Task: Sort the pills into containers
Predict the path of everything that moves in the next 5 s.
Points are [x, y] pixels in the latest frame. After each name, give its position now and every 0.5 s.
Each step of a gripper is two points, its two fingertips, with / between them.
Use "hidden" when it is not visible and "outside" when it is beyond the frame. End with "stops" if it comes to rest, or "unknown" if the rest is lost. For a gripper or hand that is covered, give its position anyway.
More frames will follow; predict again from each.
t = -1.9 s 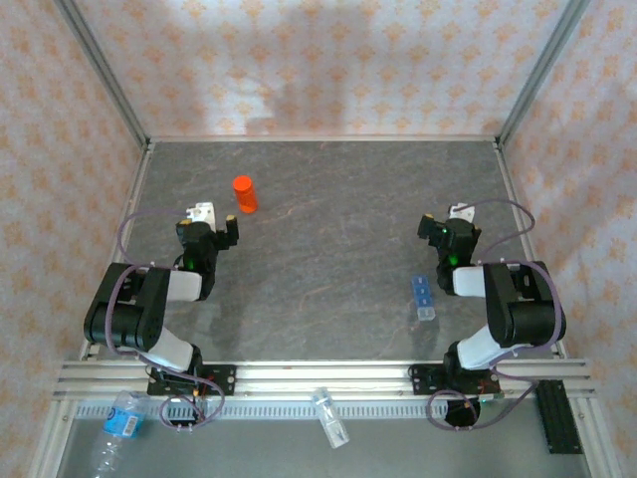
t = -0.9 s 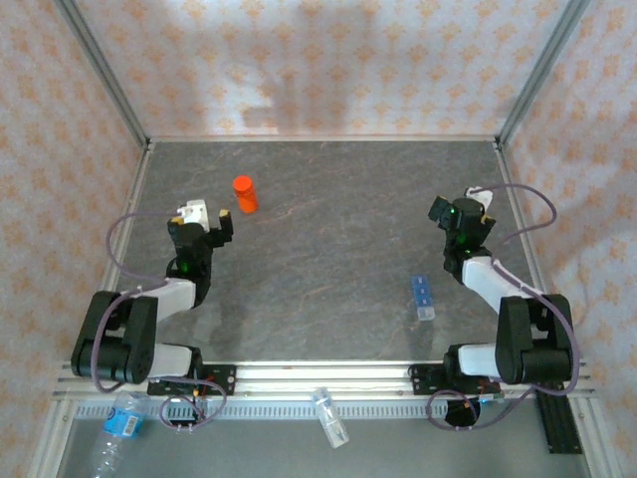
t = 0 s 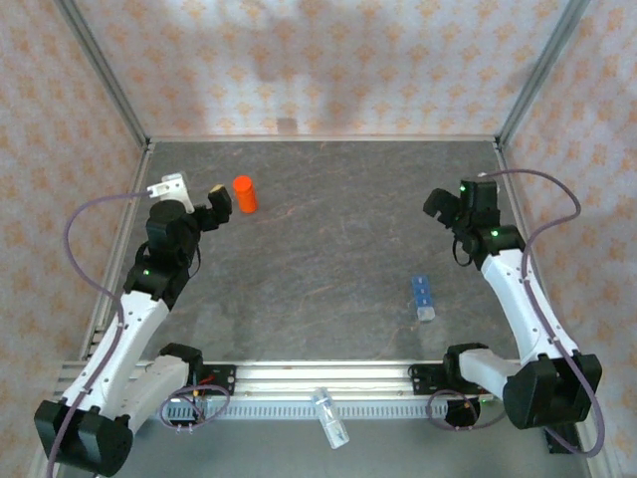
blue pill organizer: [423, 297] [423, 297] [423, 297] [423, 297] [423, 297] [419, 296] [394, 281] [356, 259] [342, 260] stops
robot's left gripper: [179, 197]/[217, 188] [232, 210]/[270, 209] [264, 221]/[301, 227] [271, 219]/[307, 225] [274, 219]/[310, 224] [275, 220]/[311, 225] [275, 220]/[311, 225] [264, 219]/[301, 223] [252, 217]/[290, 220] stops
robot's right gripper: [437, 201]/[469, 219] [423, 249]/[455, 262] [414, 279]/[447, 288] [413, 280]/[443, 288] [407, 284]/[436, 293] [408, 288]/[432, 295] [398, 281]/[411, 284] [337, 254]/[350, 251] [332, 261]/[352, 254] [343, 272]/[367, 266] [340, 273]/[363, 267]

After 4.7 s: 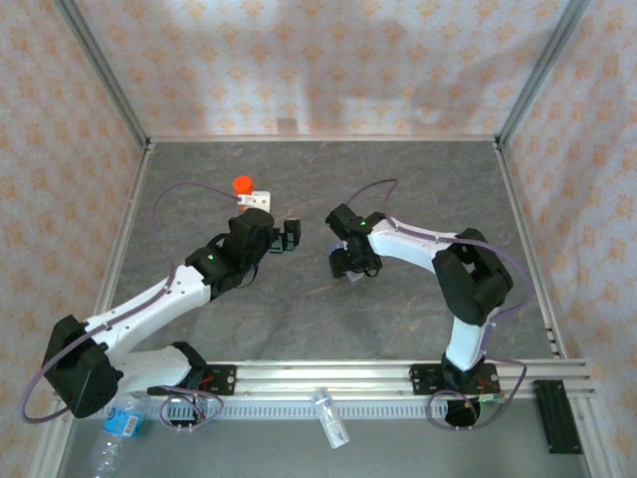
blue pill organizer: [345, 261] [346, 260] [346, 255] [346, 249] [344, 246] [341, 245] stops
robot's left gripper: [254, 219]/[292, 221] [254, 219]/[292, 221] [256, 221]/[294, 223] [269, 227]/[304, 224] [288, 221]/[316, 209] [308, 218]/[323, 198] [315, 218]/[324, 197] [321, 225]/[329, 204] [326, 230]/[334, 208] [327, 229]/[336, 207] [331, 225]/[339, 204]
robot's right gripper: [341, 272]/[365, 266] [341, 273]/[361, 267] [345, 271]/[357, 268] [345, 260]/[356, 258] [343, 254]/[355, 251] [337, 255]/[348, 252] stops

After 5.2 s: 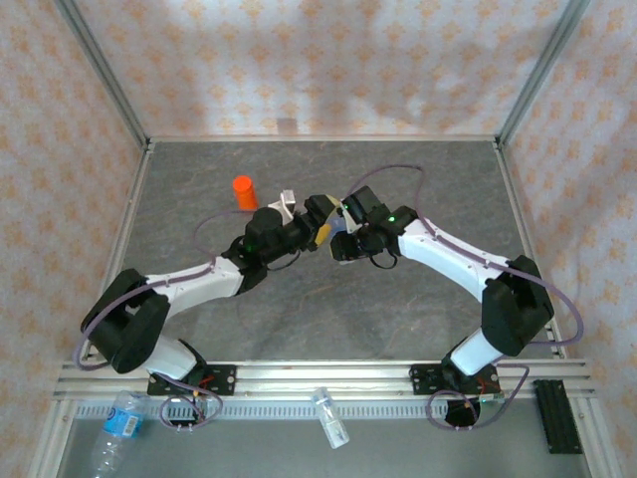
blue pill organizer: [341, 241] [343, 240] [343, 240] [343, 241] [343, 241] [343, 238] [344, 238] [346, 250] [349, 263] stops
robot's left gripper: [329, 224]/[337, 203] [321, 226]/[331, 205] [325, 226]/[335, 205] [328, 225]/[338, 204] [329, 228]/[340, 207] [331, 225]/[341, 203] [333, 221]/[342, 199] [326, 212]/[336, 191] [301, 223]/[315, 202] [297, 228]/[312, 207] [299, 228]/[314, 207]
robot's right gripper: [337, 251]/[348, 249] [339, 251]/[350, 249] [339, 252]/[350, 250] [339, 252]/[350, 250] [339, 252]/[350, 250] [339, 250]/[350, 249] [338, 249]/[349, 248] [342, 257]/[353, 255] [349, 276]/[359, 273] [341, 279]/[360, 272] [346, 278]/[362, 273]

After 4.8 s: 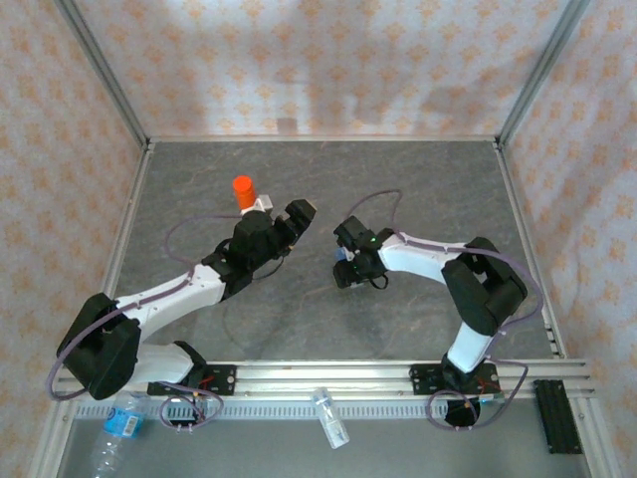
blue pill organizer: [349, 267] [351, 267] [346, 257] [341, 247] [338, 242] [339, 243] [339, 245] [338, 258] [334, 272] [335, 272] [340, 267]
robot's left gripper: [298, 229]/[313, 207] [298, 228]/[312, 207] [306, 234]/[317, 210] [315, 227]/[324, 203] [320, 226]/[330, 203] [322, 226]/[331, 203] [329, 223]/[336, 199] [291, 212]/[300, 188] [271, 231]/[288, 208] [272, 233]/[290, 211] [272, 235]/[291, 213]
robot's right gripper: [344, 280]/[362, 273] [351, 277]/[362, 274] [339, 254]/[349, 251] [335, 255]/[346, 251] [335, 256]/[345, 252] [335, 257]/[346, 254] [335, 260]/[345, 257] [338, 270]/[349, 266] [334, 283]/[344, 277] [335, 284]/[354, 273] [354, 280]/[374, 270]

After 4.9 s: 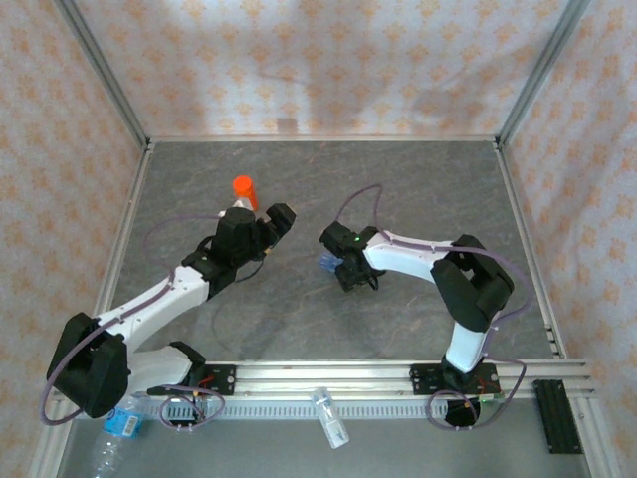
robot's left gripper: [272, 235]/[291, 213] [274, 231]/[294, 210] [270, 225]/[299, 214] [291, 241]/[321, 256] [302, 244]/[329, 262] [305, 251]/[329, 270] [308, 256]/[330, 276] [309, 260]/[330, 279] [302, 252]/[324, 270] [302, 245]/[325, 261] [302, 237]/[326, 252]
robot's right gripper: [351, 281]/[372, 271] [364, 272]/[386, 264] [362, 255]/[389, 253] [363, 249]/[388, 254] [360, 254]/[385, 260] [359, 257]/[383, 263] stops

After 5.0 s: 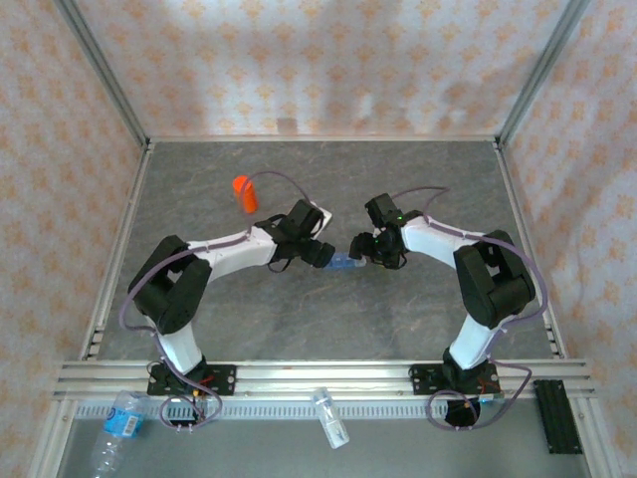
robot's left gripper: [302, 237]/[326, 252] [304, 240]/[328, 254] [303, 239]/[328, 251] [301, 236]/[327, 247] [301, 229]/[329, 238] [293, 201]/[327, 209] [235, 197]/[271, 193] [206, 209]/[233, 189] [197, 189]/[219, 165] [186, 202]/[204, 174] [192, 205]/[208, 178]
robot's right gripper: [356, 257]/[379, 263] [356, 257]/[379, 263] [356, 257]/[379, 263] [356, 257]/[379, 263] [356, 257]/[379, 262] [356, 240]/[381, 245] [338, 178]/[373, 183] [284, 194]/[316, 190] [251, 188]/[281, 181] [235, 200]/[264, 189] [228, 197]/[257, 187]

